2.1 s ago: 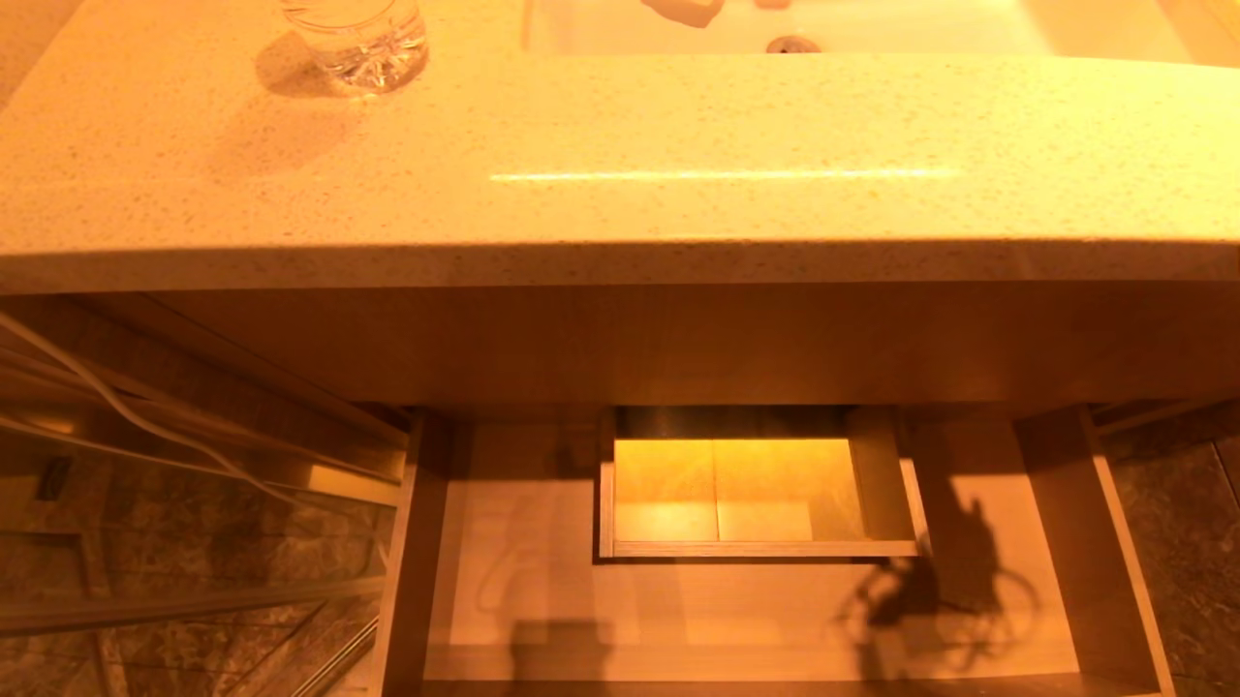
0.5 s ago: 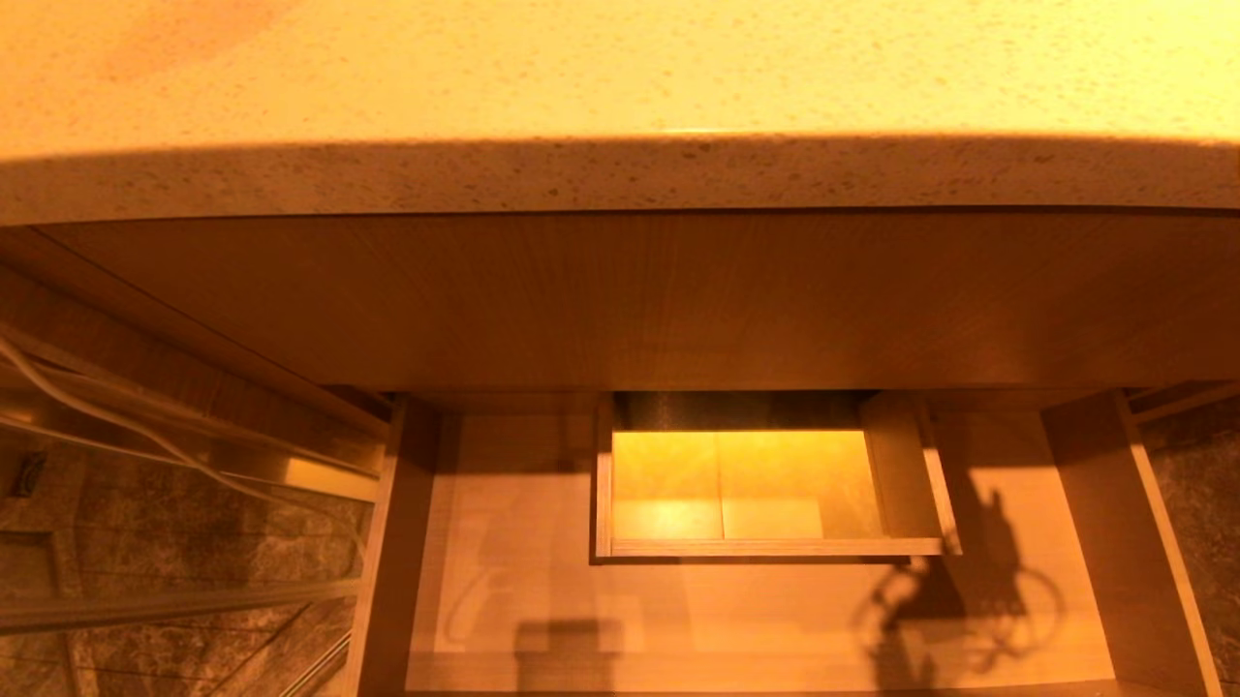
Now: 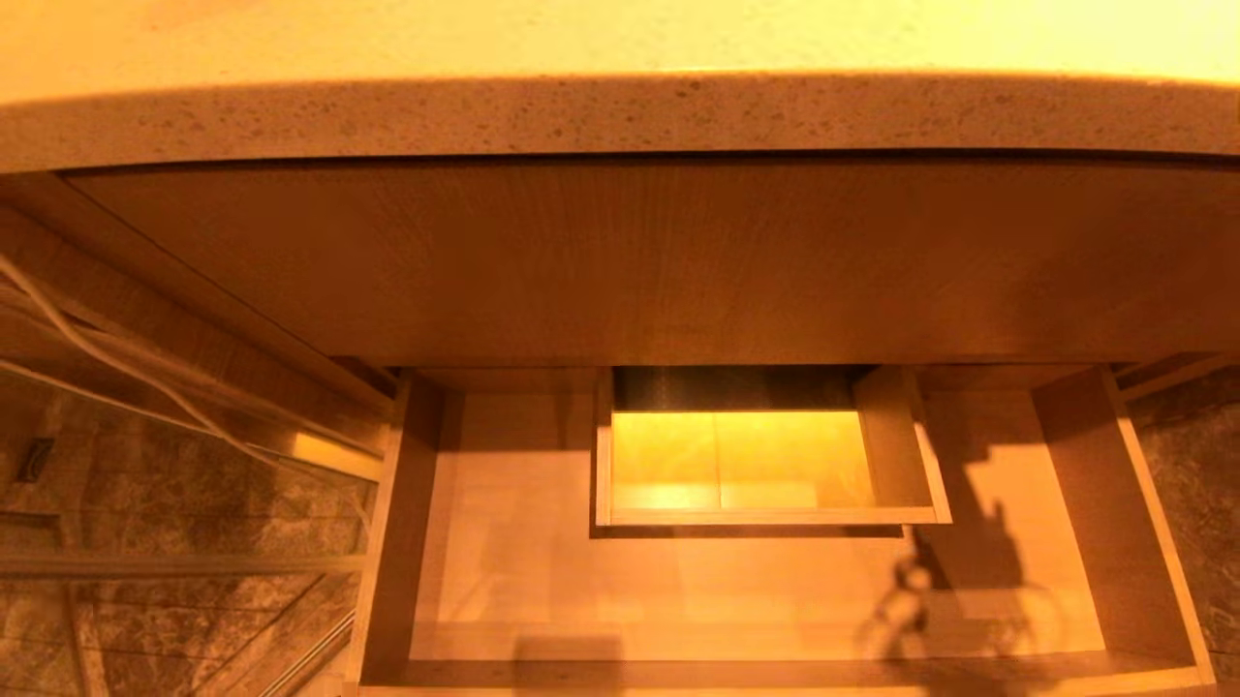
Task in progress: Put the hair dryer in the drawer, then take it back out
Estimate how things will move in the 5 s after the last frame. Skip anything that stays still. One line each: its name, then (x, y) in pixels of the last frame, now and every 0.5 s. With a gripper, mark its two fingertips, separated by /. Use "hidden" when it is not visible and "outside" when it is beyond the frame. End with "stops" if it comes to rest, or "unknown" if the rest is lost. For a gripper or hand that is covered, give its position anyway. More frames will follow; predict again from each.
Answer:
wooden drawer: (769, 544) (763, 499) (759, 467) (757, 444) (766, 445) (773, 457) (776, 470) stops

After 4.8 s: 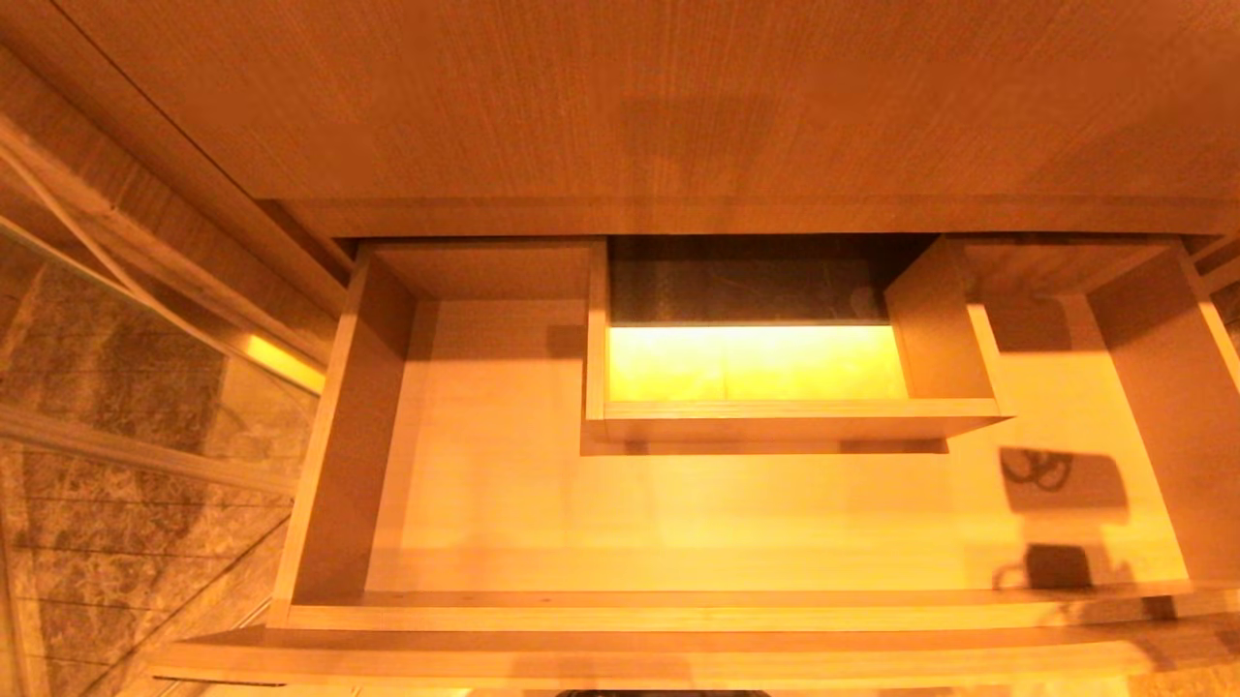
white hair dryer with bundled cord: hidden hidden (1205, 335) (1190, 334) (1164, 331) (1146, 333) (1158, 352) (1162, 371) (1129, 387) (1095, 403) (1069, 408)
robot's right gripper: outside outside outside outside (1198, 351)/outside (1174, 364)/(1237, 355) (1211, 402)/outside (1190, 407)/outside (1128, 401)/(1183, 394) (1069, 383)/(1117, 375) (1035, 397)/(1077, 389)

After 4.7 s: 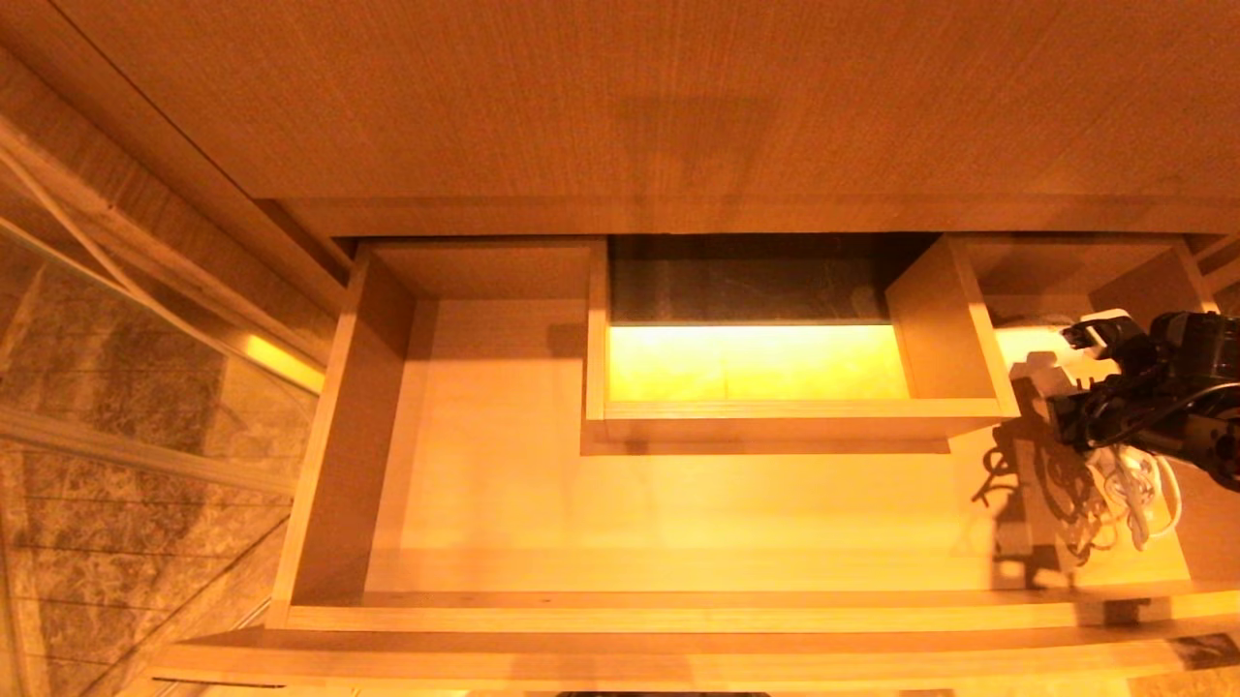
white hair dryer with bundled cord: (1071, 407) (1067, 410) (1063, 414) (1060, 416) (1060, 416) (1060, 416) (1060, 416) (1060, 416) (1060, 416) (1055, 403) (1048, 385)
wooden drawer: (771, 476) (771, 476) (771, 476) (771, 476) (771, 476) (771, 476) (771, 476) (771, 476) (771, 476) (771, 459) (771, 436)
robot's right gripper: (1048, 387)/(1092, 379) (1029, 399)/(1076, 390) (1035, 387)/(1115, 370) (1095, 389)/(1208, 366) outside outside outside outside outside outside outside

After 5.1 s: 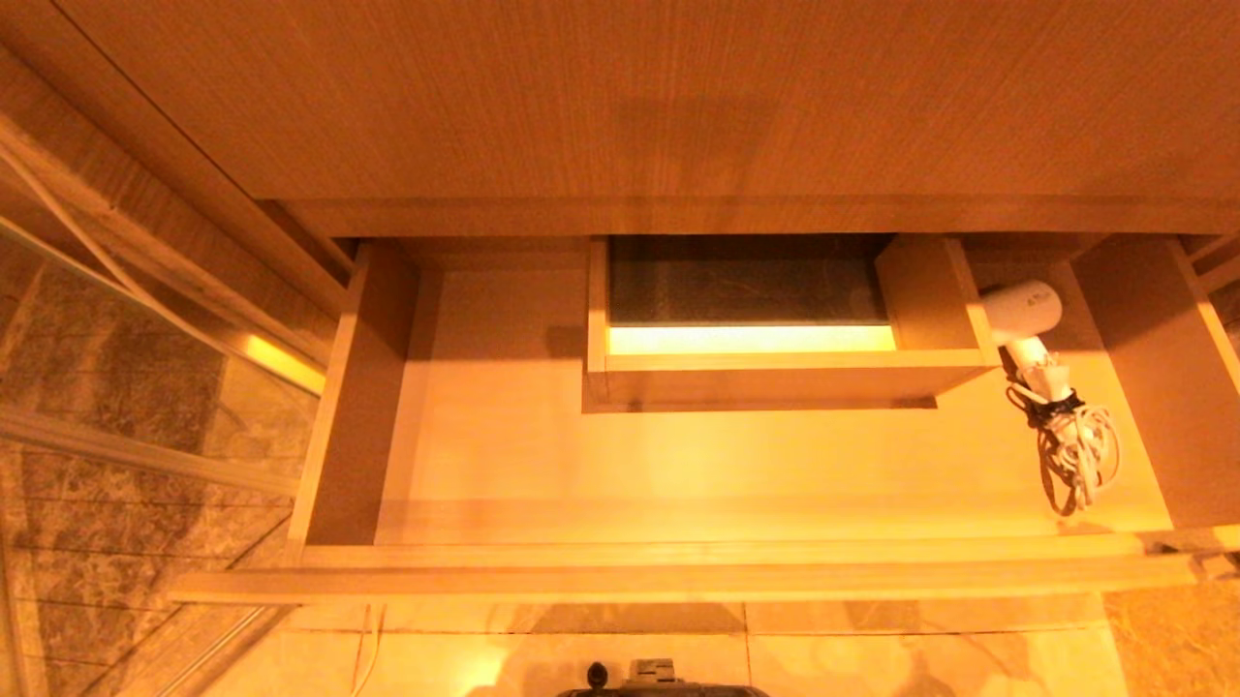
white hair dryer with bundled cord: (1044, 372) (1014, 285) (998, 227) (990, 202) (988, 199) (991, 205) (993, 211) (992, 209) hidden hidden hidden
wooden drawer: (771, 416) (770, 332) (766, 279) (764, 256) (763, 253) (764, 260) (765, 266) (764, 250) (761, 230) stops
robot's right gripper: outside outside outside outside outside outside outside outside (1236, 254)/outside (1236, 237)/(1238, 237) (1227, 235)/(1231, 235)

